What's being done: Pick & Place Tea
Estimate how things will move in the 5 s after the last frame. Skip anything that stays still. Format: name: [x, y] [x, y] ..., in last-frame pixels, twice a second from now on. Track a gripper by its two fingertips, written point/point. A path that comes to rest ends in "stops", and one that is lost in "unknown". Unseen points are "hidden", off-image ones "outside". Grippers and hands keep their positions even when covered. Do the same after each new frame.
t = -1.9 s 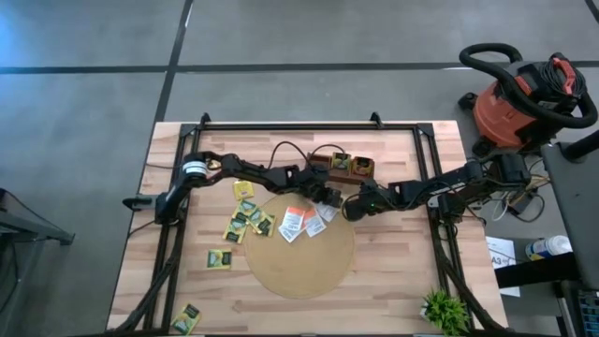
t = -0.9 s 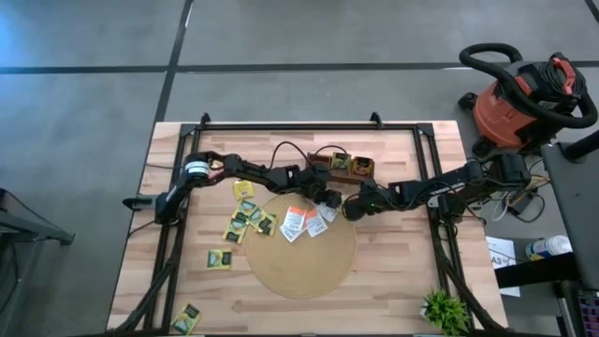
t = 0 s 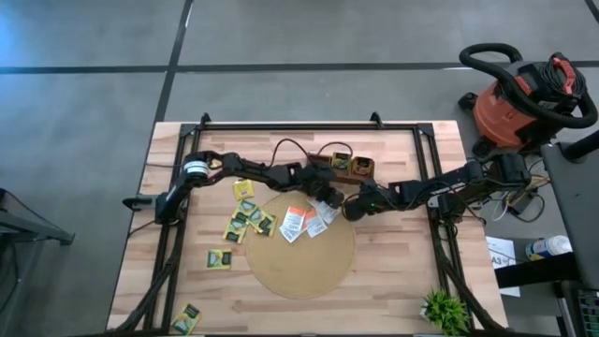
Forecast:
orange and black tea bag: hidden [354, 168] [360, 168] [362, 168] [361, 168] [360, 170] [357, 178] [351, 191] [349, 192] stops
robot's left gripper: [341, 199]/[341, 199] [348, 195]/[348, 195] [348, 198]/[348, 198] [348, 196]/[348, 196] [348, 197]/[348, 197] [351, 193]/[351, 196] [333, 178]/[336, 185] [342, 183]/[344, 189] [340, 185]/[342, 190] [342, 189]/[342, 190] [340, 191]/[340, 191]
robot's right gripper: [350, 208]/[352, 207] [367, 196]/[369, 194] [365, 200]/[366, 196] [356, 204]/[357, 195] [354, 202]/[355, 197] [356, 200]/[356, 200] [359, 195]/[359, 195] [356, 192]/[356, 192] [354, 193]/[354, 193] [352, 193]/[352, 193] [357, 194]/[357, 191]

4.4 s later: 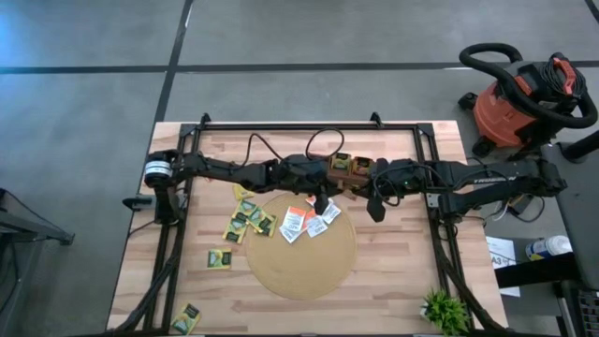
orange and black tea bag: [347, 192] [346, 189] [344, 186] [343, 183] [343, 179] [344, 175] hidden hidden hidden [360, 168] [361, 168]
robot's left gripper: [342, 187]/[343, 190] [341, 191]/[341, 191] [341, 193]/[341, 193] [345, 192]/[345, 192] [344, 192]/[344, 192] [343, 183]/[344, 186] [330, 175]/[335, 183] [312, 167]/[317, 174] [289, 168]/[294, 174] [276, 173]/[282, 179] [276, 189]/[281, 194]
robot's right gripper: [352, 193]/[352, 193] [357, 193]/[357, 192] [363, 192]/[365, 183] [351, 189]/[351, 179] [353, 188]/[353, 184] [353, 185]/[353, 185] [364, 170]/[364, 170] [364, 171]/[364, 171] [364, 170]/[364, 169] [363, 164]/[365, 156] [362, 152]/[365, 145]

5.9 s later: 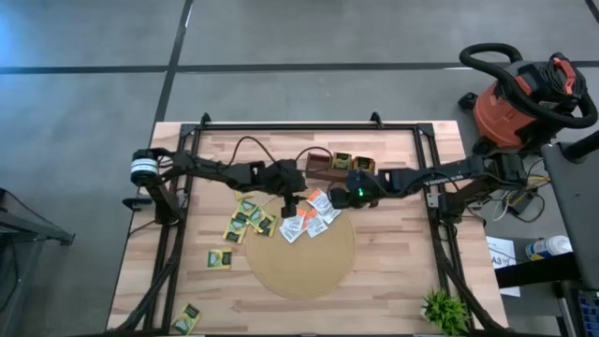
robot's left gripper: [307, 189]/[307, 199] [309, 199]/[308, 203] [311, 198]/[310, 202] [311, 203]/[310, 207] [315, 204]/[314, 208] [319, 200]/[319, 203] [321, 198]/[320, 202] [317, 199]/[317, 203] [327, 187]/[326, 191] [327, 192]/[327, 196] [326, 192]/[326, 196]
robot's right gripper: [334, 204]/[339, 204] [321, 213]/[328, 216] [321, 212]/[328, 214] [323, 206]/[330, 208] [323, 201]/[328, 202] [323, 202]/[328, 203] [323, 204]/[327, 204] [326, 198]/[326, 198] [335, 214]/[335, 214] [338, 204]/[338, 204] [335, 196]/[335, 196]

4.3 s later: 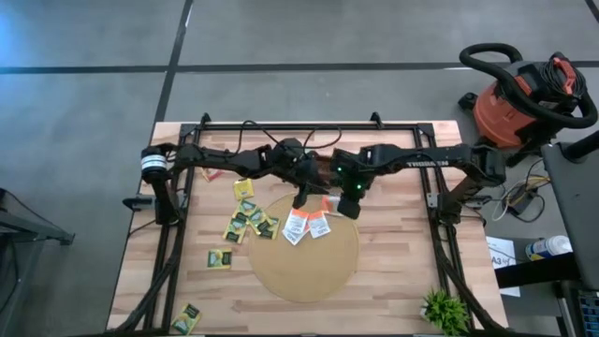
white and orange tea bag: hidden hidden [327, 183] [326, 180] [325, 177] [325, 176] [324, 170] [327, 168] [327, 168] [327, 166] [326, 158]
robot's left gripper: [329, 189]/[328, 193] [327, 193]/[326, 197] [326, 194]/[326, 195] [324, 190]/[324, 190] [319, 179]/[319, 180] [320, 173]/[320, 174] [319, 171]/[319, 172] [321, 170]/[322, 170] [321, 169]/[321, 169] [321, 167]/[321, 168] [307, 176]/[312, 182]
robot's right gripper: [341, 208]/[341, 208] [336, 198]/[336, 198] [335, 196]/[335, 196] [336, 186]/[338, 180] [334, 170]/[337, 162] [329, 174]/[331, 167] [334, 167]/[335, 159] [332, 168]/[333, 161] [329, 168]/[330, 163] [330, 163]/[330, 163] [333, 157]/[333, 157]

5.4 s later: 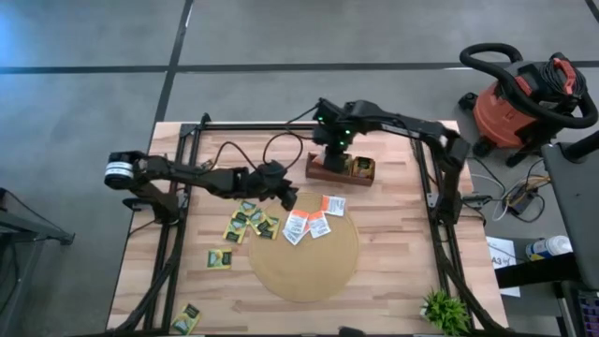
red and yellow tea bag: [211, 169] [211, 169] [211, 169] [211, 169] hidden hidden hidden hidden [211, 171] [212, 171] [234, 167]
robot's left gripper: [292, 183]/[298, 189] [269, 187]/[275, 193] [265, 185]/[270, 191] [265, 186]/[270, 192] [265, 187]/[270, 193] [267, 185]/[272, 190] [237, 173]/[244, 177] [216, 165]/[224, 167] [216, 165]/[217, 165] [215, 171]/[215, 171] [241, 165]/[241, 165]
robot's right gripper: [327, 156]/[327, 156] [320, 152]/[320, 152] [322, 158]/[322, 158] [320, 157]/[320, 156] [314, 152]/[315, 146] [302, 171]/[303, 168] [299, 179]/[300, 176] [300, 171]/[302, 168] [304, 160]/[305, 158] [304, 153]/[306, 151] [305, 153]/[306, 150]

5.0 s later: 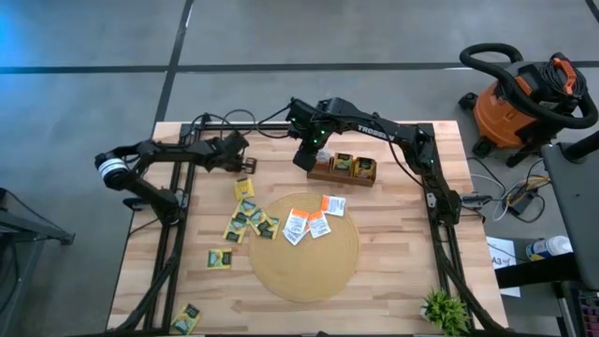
red and yellow tea bag: [234, 167] [257, 170] [272, 185] [275, 190] [275, 190] [276, 193] [278, 196] stops
robot's left gripper: [241, 165]/[241, 165] [261, 175]/[261, 175] [277, 191]/[277, 191] [275, 176]/[275, 176] [265, 190]/[265, 190] [269, 187]/[269, 187] [275, 197]/[275, 197] stops
robot's right gripper: [305, 153]/[306, 150] [306, 154]/[307, 151] [306, 154]/[307, 151] [298, 168]/[299, 166] [292, 177]/[293, 175] [292, 190]/[294, 188] [290, 191]/[292, 190] [291, 203]/[295, 201] [285, 205]/[294, 203] [283, 198]/[290, 197] [282, 198]/[285, 197]

